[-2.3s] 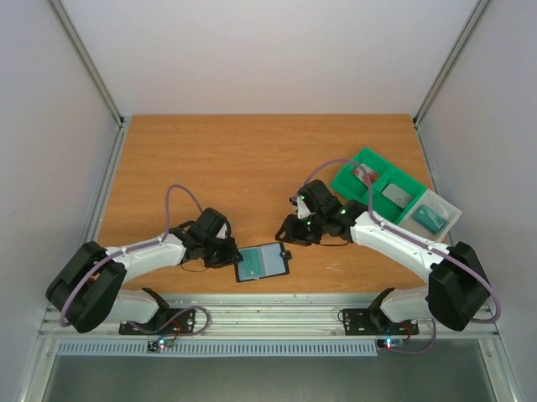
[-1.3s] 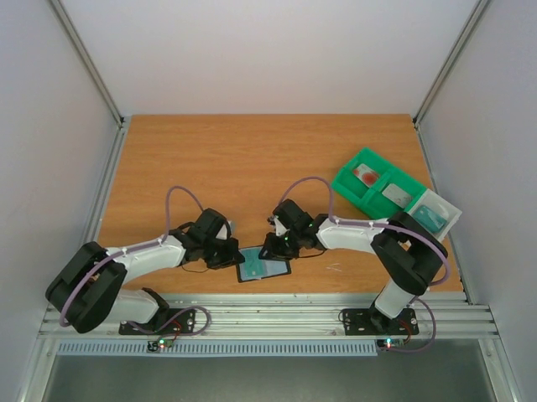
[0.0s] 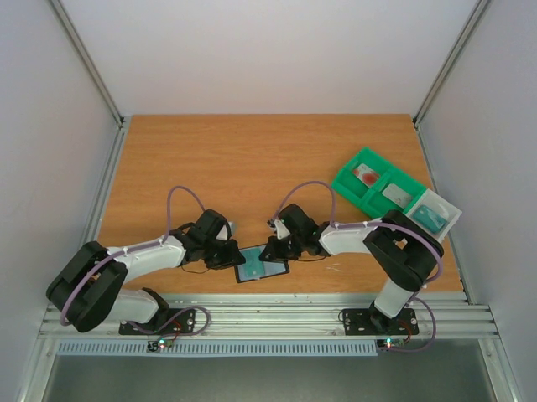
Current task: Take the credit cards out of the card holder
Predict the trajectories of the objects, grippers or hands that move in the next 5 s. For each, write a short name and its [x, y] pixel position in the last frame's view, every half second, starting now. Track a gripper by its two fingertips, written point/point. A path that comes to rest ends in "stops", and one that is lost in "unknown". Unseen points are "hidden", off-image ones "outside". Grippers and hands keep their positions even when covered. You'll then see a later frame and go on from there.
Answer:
teal credit card: [252, 265] [257, 262] [266, 259] [268, 250] [261, 238] [257, 234] [259, 239] [263, 250] [262, 255] stops
robot's left gripper: [242, 263]/[244, 262] [241, 262]/[244, 261] [237, 262]/[246, 260] [236, 250]/[250, 246] [246, 240]/[253, 236] [249, 233]/[249, 233] [250, 237]/[250, 237] [255, 246]/[255, 246] [255, 251]/[255, 251] stops
robot's right gripper: [259, 260]/[259, 260] [263, 258]/[263, 258] [271, 257]/[271, 257] [273, 250]/[273, 250] [269, 236]/[269, 236] [267, 236]/[267, 236] [272, 233]/[275, 229] [277, 248]/[279, 241] [278, 253]/[279, 249] stops

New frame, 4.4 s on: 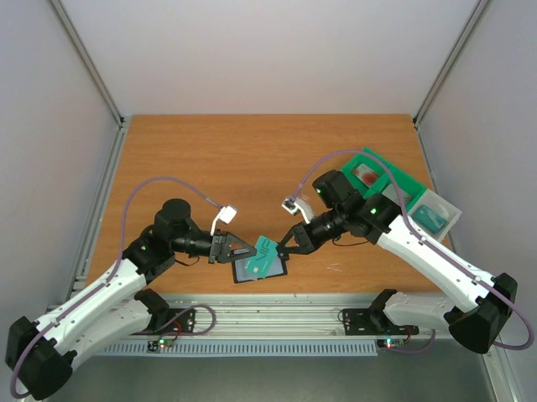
teal credit card: [262, 256] [262, 257] [264, 255] [281, 239] [330, 209] hidden hidden [425, 215] [426, 218] stops
robot's left gripper: [255, 253]/[255, 253] [255, 254]/[255, 254] [254, 251]/[255, 253] [241, 239]/[253, 247] [232, 239]/[249, 246] [230, 237]/[248, 245] [232, 239]/[249, 246] [232, 238]/[249, 244] [232, 235]/[249, 240] stops
robot's right gripper: [278, 252]/[278, 251] [276, 253]/[276, 251] [274, 249]/[274, 249] [287, 235]/[287, 235] [332, 207]/[332, 207] [382, 202]/[382, 202] [426, 206]/[426, 206] [432, 205]/[432, 205] [425, 204]/[425, 204] [422, 204]/[424, 205] [428, 205]/[431, 206]

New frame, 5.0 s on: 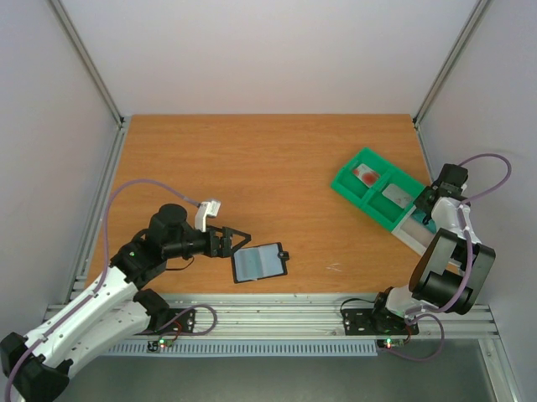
robot's left gripper: [232, 235]/[249, 239] [228, 236]/[246, 240] [218, 238]/[241, 240] [215, 241]/[241, 240] [224, 252]/[245, 248] [232, 261]/[250, 254] [236, 260]/[253, 254] [240, 262]/[255, 255] [235, 265]/[247, 260] [246, 273]/[250, 271] [239, 268]/[247, 263]
robot's right gripper: [429, 206]/[432, 207] [430, 208]/[435, 209] [421, 203]/[427, 205] [388, 182]/[395, 184] [322, 211]/[330, 210] [289, 244]/[296, 242] [280, 251]/[285, 250] [288, 264]/[292, 262] [273, 262]/[279, 259] [283, 258]/[289, 255] [266, 266]/[272, 263]

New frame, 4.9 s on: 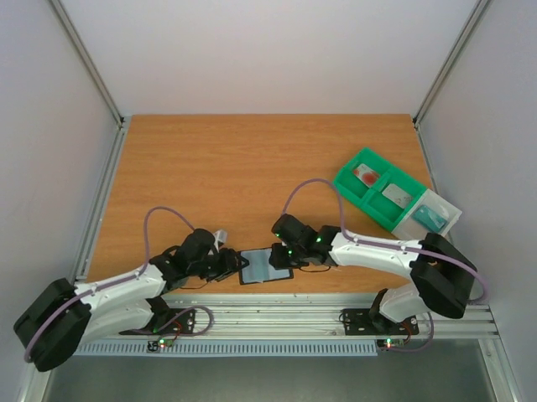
robot's right gripper: [269, 265]/[275, 262] [260, 269]/[266, 266] [261, 271]/[264, 269] stops

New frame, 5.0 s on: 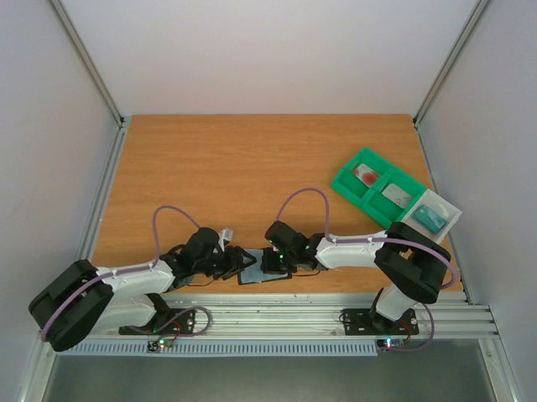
robot's left gripper: [246, 267]/[256, 262] [249, 267]/[253, 264] [251, 263]/[255, 260] [252, 263]/[258, 260] [264, 260]/[270, 257] [264, 259]/[270, 256] [256, 262]/[262, 259] [257, 264]/[262, 261] [262, 262]/[265, 261] stops
robot's right gripper: [261, 270]/[261, 270] [260, 270]/[261, 270] [267, 267]/[273, 264] [280, 263]/[291, 257] [284, 259]/[294, 254] [282, 258]/[289, 254] [275, 264]/[278, 263] [278, 266]/[280, 266] stops

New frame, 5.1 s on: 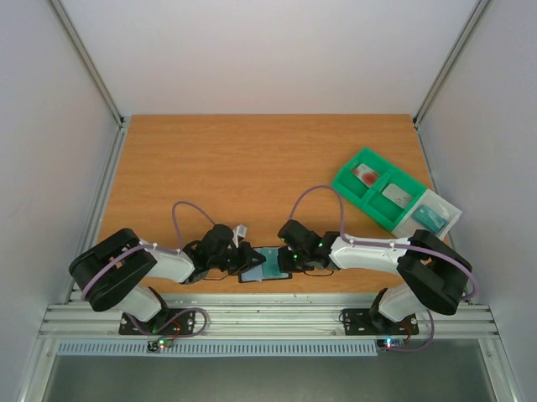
teal credit card: [271, 263] [268, 264] [263, 264] [250, 259] [248, 247] [249, 233] [252, 242] [256, 252] [257, 256] [259, 252] [259, 240]
robot's left gripper: [265, 260]/[265, 260] [263, 261]/[263, 261] [256, 262]/[256, 262] [245, 257]/[245, 257] [241, 246]/[241, 246] [241, 233]/[241, 233] [241, 234]/[241, 234] [244, 242]/[247, 241] [248, 259]/[248, 259] [250, 254]/[250, 254] [247, 227]/[247, 227]
robot's right gripper: [279, 266]/[280, 266] [280, 266]/[280, 266] [280, 266]/[280, 266] [279, 266]/[281, 265] [266, 256]/[273, 252] [254, 250]/[265, 246] [258, 248]/[258, 248] [269, 261]/[269, 261] [274, 280]/[274, 280] [282, 276]/[284, 265] [281, 251]/[287, 245]

